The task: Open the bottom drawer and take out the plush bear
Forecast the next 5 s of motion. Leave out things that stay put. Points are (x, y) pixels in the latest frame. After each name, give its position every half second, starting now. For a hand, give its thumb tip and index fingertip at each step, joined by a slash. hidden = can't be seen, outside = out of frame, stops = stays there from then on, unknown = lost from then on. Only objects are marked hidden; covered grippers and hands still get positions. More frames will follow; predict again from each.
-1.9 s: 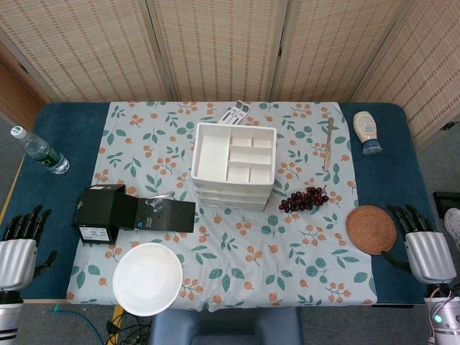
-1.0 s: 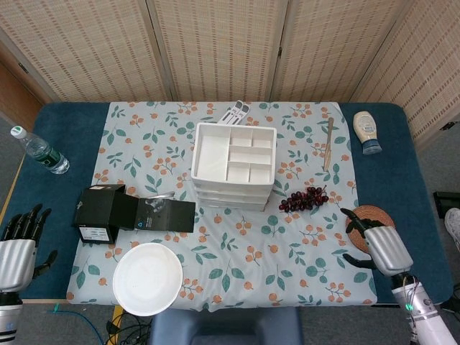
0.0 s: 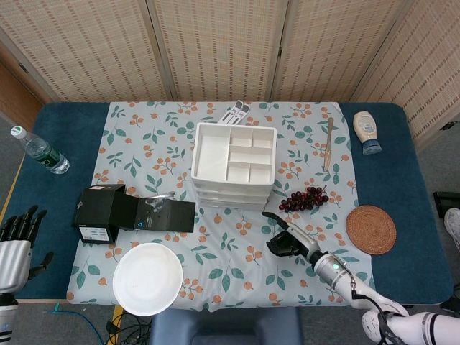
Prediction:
right robot hand: (268, 243)/(262, 213) (249, 235)/(245, 213) (235, 227)/(231, 210) (225, 222)/(222, 207) (223, 221)/(220, 206) (222, 220)/(219, 205) (221, 224)/(218, 208) (223, 228)/(219, 212) (235, 233)/(228, 212) (247, 232)/(240, 208) (250, 228)/(243, 206)

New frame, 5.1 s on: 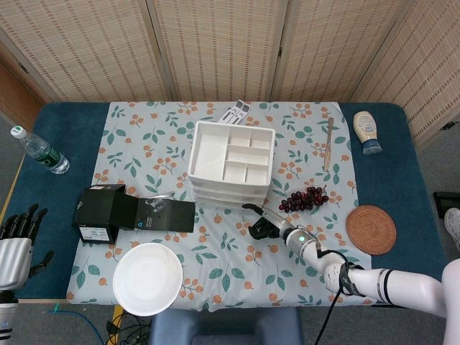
clear plastic drawer: (229, 193) (229, 198) (229, 210) (230, 218) (231, 222) stops
small brown plush bear: hidden hidden (244, 201) (244, 207) (245, 211) (245, 211) (245, 211) (244, 211) (243, 211) (239, 214) (239, 215)
right robot hand: (249, 228)/(243, 206) (251, 231)/(243, 213) (255, 240)/(244, 228) (258, 249)/(247, 236) (261, 251)/(250, 232) (264, 247)/(251, 220) (262, 239)/(251, 215) (257, 234)/(250, 213) (252, 234)/(247, 213) (249, 244)/(239, 223) (255, 233)/(247, 212)

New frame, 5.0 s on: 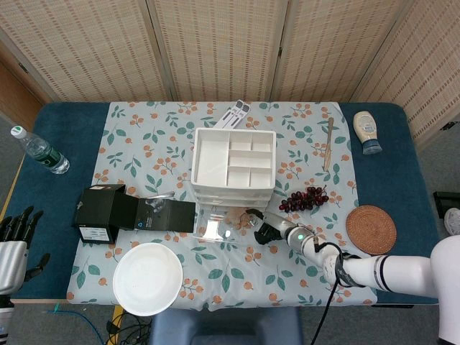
small brown plush bear: (239, 215) (234, 222) (232, 226) stops
left robot hand: (48, 254)/(42, 212) (47, 255)/(40, 212) (48, 255)/(41, 212) (48, 254)/(41, 212) (46, 256)/(38, 214) (43, 258)/(34, 216) stops
right robot hand: (255, 233)/(247, 212) (249, 236)/(241, 215) (251, 238)/(240, 215) (249, 237)/(234, 209) (243, 238)/(224, 210) (241, 239)/(220, 211) (240, 239)/(220, 215) (239, 238)/(222, 216) (239, 236)/(226, 221) (239, 236)/(226, 221) (239, 233)/(224, 216)

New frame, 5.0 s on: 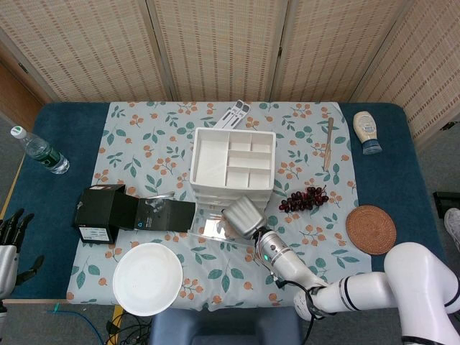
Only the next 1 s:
small brown plush bear: (234, 226) (262, 219) (292, 221)
left robot hand: (42, 257)/(33, 214) (47, 254)/(39, 212) (52, 254)/(45, 212)
right robot hand: (239, 233)/(224, 216) (270, 229)/(254, 208) (299, 232)/(285, 211)

